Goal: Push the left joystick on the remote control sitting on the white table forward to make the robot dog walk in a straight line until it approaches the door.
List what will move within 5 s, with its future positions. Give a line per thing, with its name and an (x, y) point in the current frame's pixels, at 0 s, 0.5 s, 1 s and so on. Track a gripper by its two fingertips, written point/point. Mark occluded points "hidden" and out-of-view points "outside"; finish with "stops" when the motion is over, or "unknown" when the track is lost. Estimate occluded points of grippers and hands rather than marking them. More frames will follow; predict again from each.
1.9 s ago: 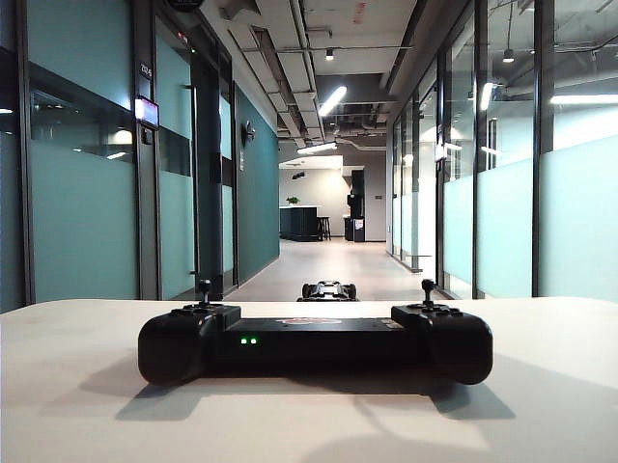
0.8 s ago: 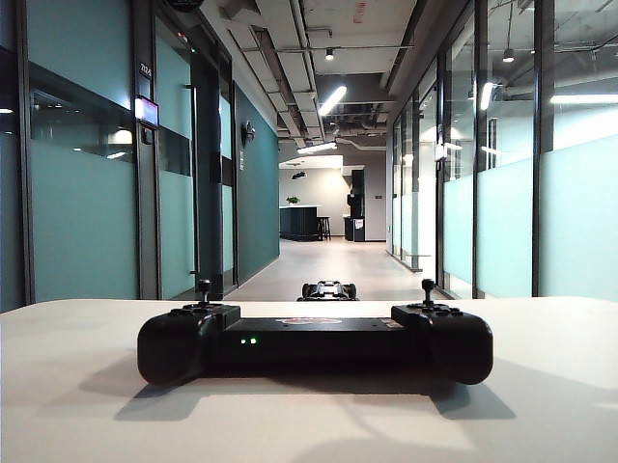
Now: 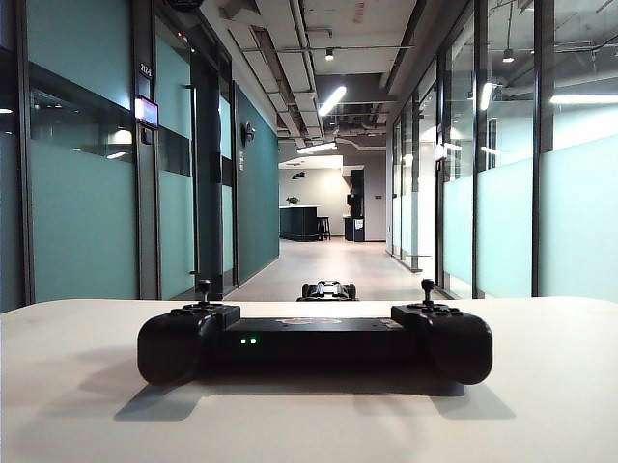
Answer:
robot's left gripper: outside (81, 49)/(81, 49) (161, 50)/(161, 50) (173, 65)/(173, 65) (180, 61)/(180, 61) stops
robot's right gripper: outside outside (523, 64)/(524, 64) (497, 169)/(500, 170) (437, 253)/(530, 275) (420, 295)/(513, 315) (412, 325)/(504, 343) (391, 327)/(481, 342) (399, 343)/(489, 352) (402, 359)/(484, 368) (415, 361)/(474, 366)

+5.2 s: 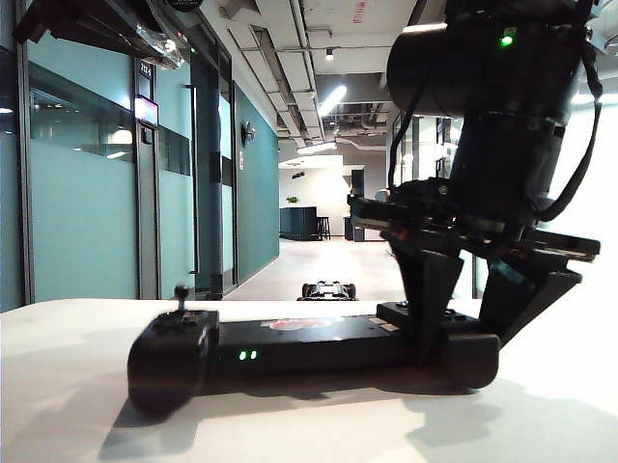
black remote control: (312, 352) (330, 341) (348, 342) (350, 343) stops
robot dog: (328, 292) (328, 292) (328, 292) (328, 292) (328, 292) (328, 292) (329, 291) (330, 287) (332, 278) (333, 270) (332, 266)
robot's left gripper: (183, 64)/(183, 64) (191, 90)/(191, 90) (225, 180)/(225, 180) (223, 251)/(223, 251) (240, 281)/(240, 281) (249, 303)/(249, 303) (256, 302)/(256, 302) stops
robot's right gripper: (416, 361)/(473, 366) (432, 362)/(491, 370) (448, 367)/(509, 374) (451, 368)/(513, 375) stops

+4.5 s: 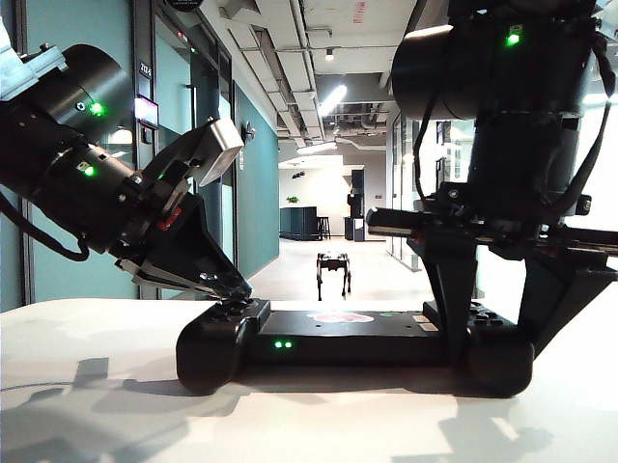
robot's left gripper: (256, 301)/(256, 301) (257, 301)/(257, 301) (268, 155)/(268, 155) (192, 37)/(192, 37) (165, 6)/(165, 6) outside (120, 7)/(120, 7) (75, 46)/(75, 46) (29, 54)/(29, 54) outside outside
robot's right gripper: (454, 369)/(516, 376) (454, 369)/(516, 376) (456, 369)/(518, 375) (450, 374)/(532, 382) (423, 269)/(502, 281) (491, 164)/(492, 164) (500, 54)/(501, 54) (498, 30)/(498, 30) stops

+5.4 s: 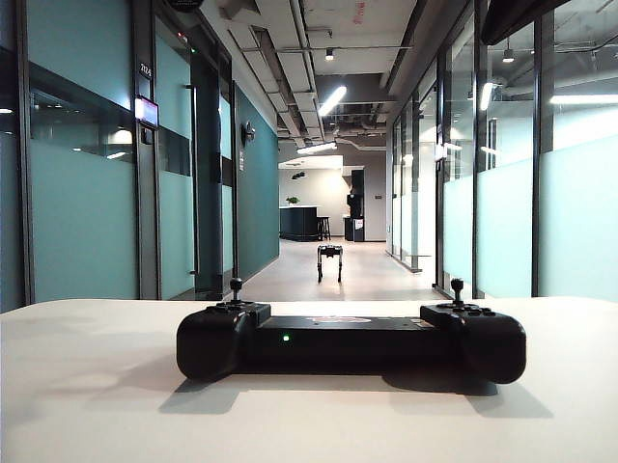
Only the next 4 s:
robot's right gripper: (497, 34)/(498, 34) (497, 33)/(498, 34) (497, 33)/(498, 34) (497, 33)/(498, 34) (517, 13)/(518, 13) outside outside outside outside

